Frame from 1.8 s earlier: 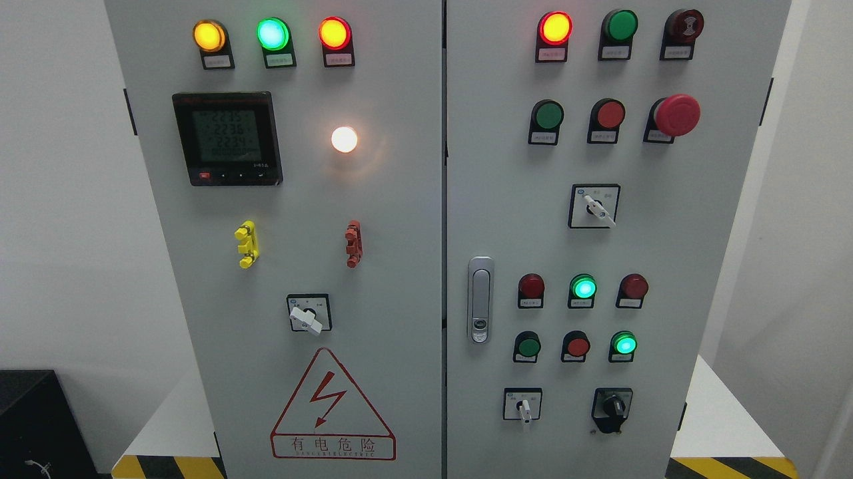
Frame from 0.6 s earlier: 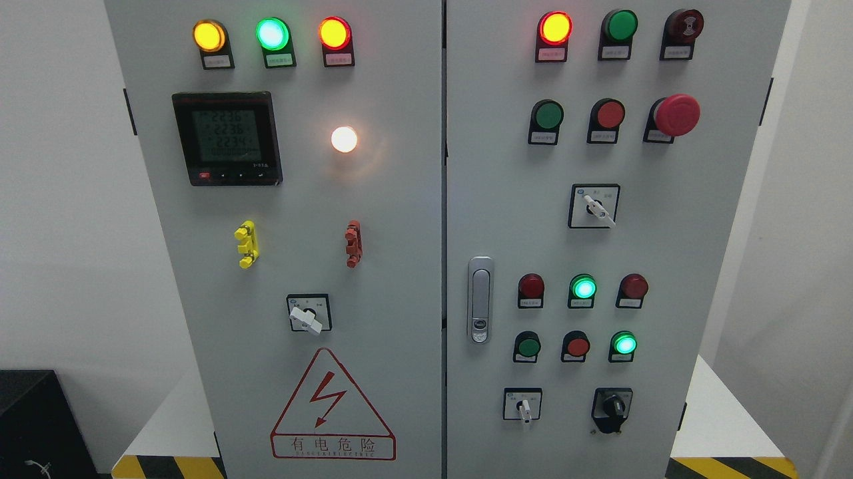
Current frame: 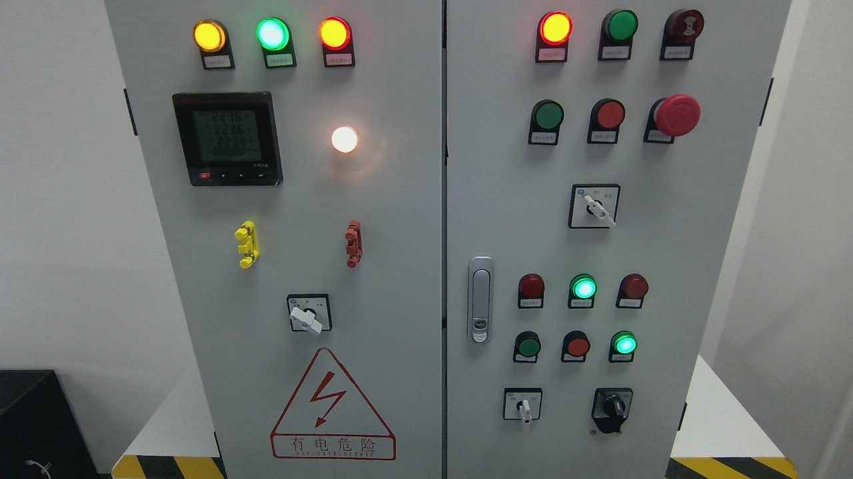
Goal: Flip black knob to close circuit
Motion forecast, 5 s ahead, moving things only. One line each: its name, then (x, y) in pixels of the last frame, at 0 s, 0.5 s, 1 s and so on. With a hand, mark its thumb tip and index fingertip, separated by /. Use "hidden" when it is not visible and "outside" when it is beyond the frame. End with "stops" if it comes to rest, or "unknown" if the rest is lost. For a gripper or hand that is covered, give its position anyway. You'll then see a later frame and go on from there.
right robot hand: outside outside outside outside outside outside outside outside (599, 459)/(655, 451) (590, 441)/(644, 436) (591, 431)/(644, 428)

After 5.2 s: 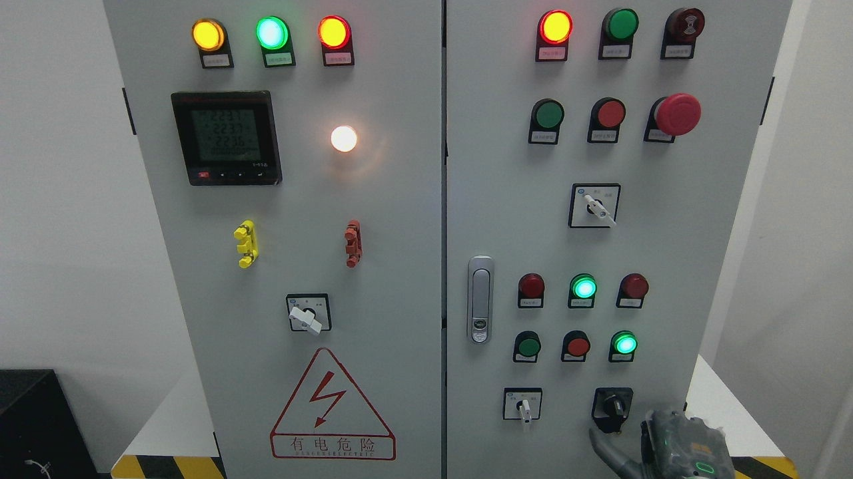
right robot hand: (593, 430)/(646, 427) (598, 428)/(653, 426) (601, 426)/(658, 425) (602, 423)/(658, 422) (603, 422)/(660, 422) (606, 423)/(662, 422) (610, 424)/(664, 421) (615, 426)/(667, 419) stops

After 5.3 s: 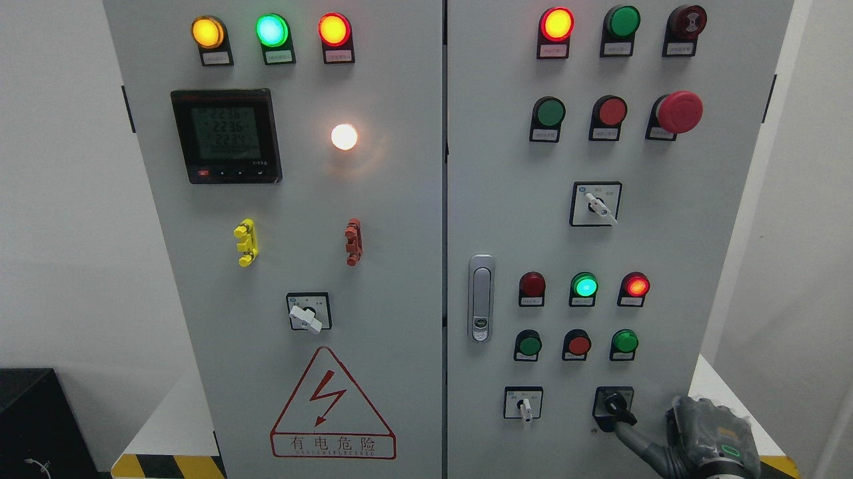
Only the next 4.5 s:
right robot hand: (618, 426)/(670, 418) (615, 425)/(667, 419) (610, 425)/(664, 422) (605, 424)/(660, 422) (601, 424)/(653, 420) (597, 431)/(642, 429) (593, 443)/(631, 447) (589, 454)/(619, 465) (592, 460)/(615, 463) (598, 461)/(616, 447)

